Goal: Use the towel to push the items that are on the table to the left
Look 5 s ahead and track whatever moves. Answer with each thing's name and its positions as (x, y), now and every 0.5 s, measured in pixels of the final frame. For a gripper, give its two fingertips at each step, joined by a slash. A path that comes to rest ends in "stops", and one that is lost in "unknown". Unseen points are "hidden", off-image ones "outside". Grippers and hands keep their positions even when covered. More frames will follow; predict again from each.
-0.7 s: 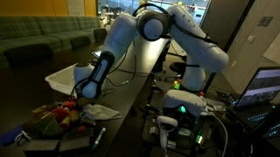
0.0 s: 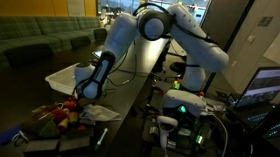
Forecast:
white towel: (99, 113) (103, 108) (107, 102) (108, 98) (105, 98) (100, 99) (96, 103) (93, 107) (91, 108) (90, 108) (89, 103)
gripper: (85, 112)/(85, 112) (93, 105)/(93, 105) (99, 98)/(99, 98) (100, 94)/(100, 94) (95, 94)/(95, 94) (89, 96)/(89, 96) (83, 99)/(83, 99) (78, 103)/(78, 103) (75, 107)/(75, 107) (75, 105)/(75, 105) (81, 94)/(81, 94)

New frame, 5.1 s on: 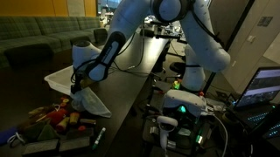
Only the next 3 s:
white towel: (88, 102) (84, 85) (80, 68) (75, 58) (72, 65) (75, 78) (75, 78)
gripper: (82, 92)/(82, 92) (83, 71)/(83, 72) (79, 53)/(79, 53) (70, 45)/(70, 45) (68, 48)/(64, 48) (74, 45)/(63, 46) (86, 41)/(75, 43)

